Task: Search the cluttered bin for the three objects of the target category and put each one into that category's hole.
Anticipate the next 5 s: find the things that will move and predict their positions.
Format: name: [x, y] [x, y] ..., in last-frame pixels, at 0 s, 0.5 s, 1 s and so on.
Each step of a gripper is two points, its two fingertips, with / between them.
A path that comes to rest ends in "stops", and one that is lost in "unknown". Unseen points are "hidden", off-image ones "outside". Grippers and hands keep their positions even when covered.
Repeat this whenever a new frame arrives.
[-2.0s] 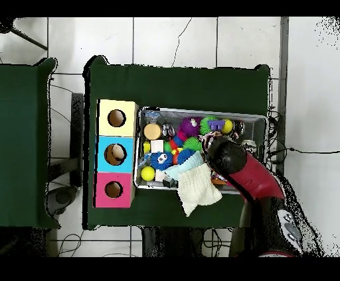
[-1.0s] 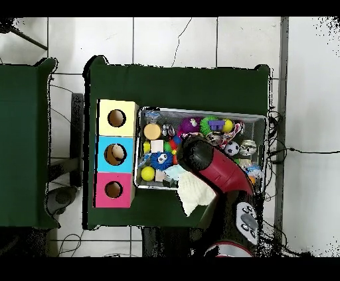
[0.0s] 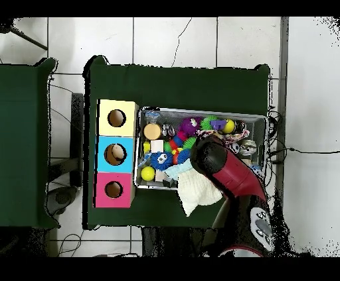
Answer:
multicolored polka-dot cloth: [216, 145] [217, 145] [220, 146] [220, 146] [220, 146] [210, 143] [205, 142] [212, 145] [223, 149] stops
gripper: [215, 139]/[215, 139] [219, 139]/[219, 139] [222, 140]/[222, 140] [222, 141]/[222, 141] [222, 141]/[222, 141] [207, 138]/[207, 138] [191, 137]/[191, 137] [208, 140]/[208, 140] [229, 145]/[229, 145] stops

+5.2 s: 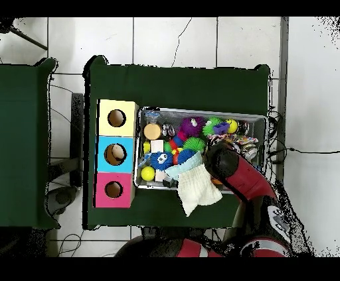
gripper: [227, 144]/[227, 144] [220, 144]/[220, 144] [216, 141]/[216, 141] [215, 142]/[215, 142] [213, 142]/[213, 142] [213, 142]/[213, 142] [221, 148]/[221, 148] [225, 154]/[225, 154] [224, 155]/[224, 155] [229, 156]/[229, 156] [228, 156]/[229, 156]

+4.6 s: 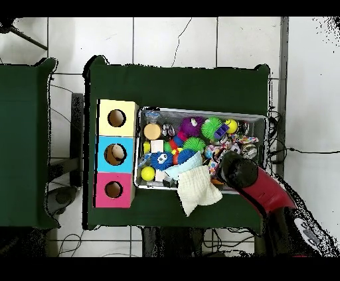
multicolored polka-dot cloth: [224, 155] [224, 155] [224, 155] [224, 155] [223, 155] [222, 155] [220, 154] [217, 153] stops
gripper: [229, 156]/[229, 156] [227, 155]/[230, 157] [225, 153]/[233, 159] [225, 153]/[233, 159] [229, 155]/[238, 160] [240, 147]/[250, 153] [249, 146]/[259, 152] [253, 144]/[263, 150] [241, 150]/[250, 155] [236, 149]/[245, 153] [239, 148]/[248, 152]

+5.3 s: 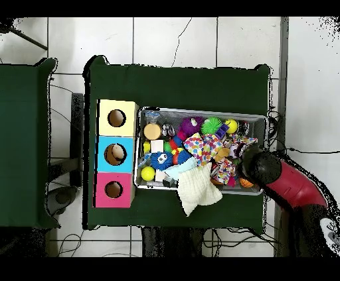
gripper: [246, 148]/[256, 153] [251, 150]/[261, 155] [253, 150]/[263, 155] [255, 149]/[265, 155] [260, 150]/[269, 156] [252, 147]/[262, 152] [232, 140]/[242, 145] [224, 143]/[234, 148] [222, 147]/[232, 152] [230, 152]/[239, 157] [234, 156]/[243, 161]

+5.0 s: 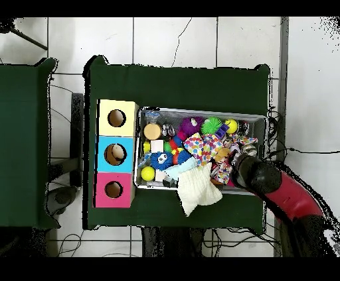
gripper: [234, 156]/[243, 161] [231, 155]/[241, 160] [216, 149]/[226, 153] [210, 148]/[220, 151] [231, 154]/[241, 159] [242, 158]/[251, 164] [237, 156]/[246, 161] [225, 151]/[234, 156] [220, 150]/[230, 154] stops

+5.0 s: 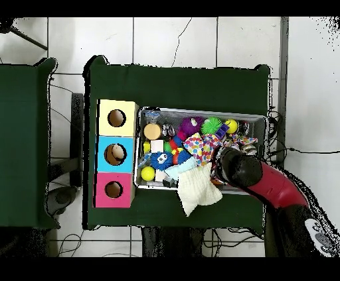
gripper: [220, 150]/[230, 155] [217, 153]/[226, 158] [218, 155]/[227, 159] [224, 157]/[233, 162] [223, 159]/[232, 164] [223, 159]/[232, 163] [225, 159]/[233, 164] [225, 159]/[233, 164] [230, 160]/[230, 160] stops

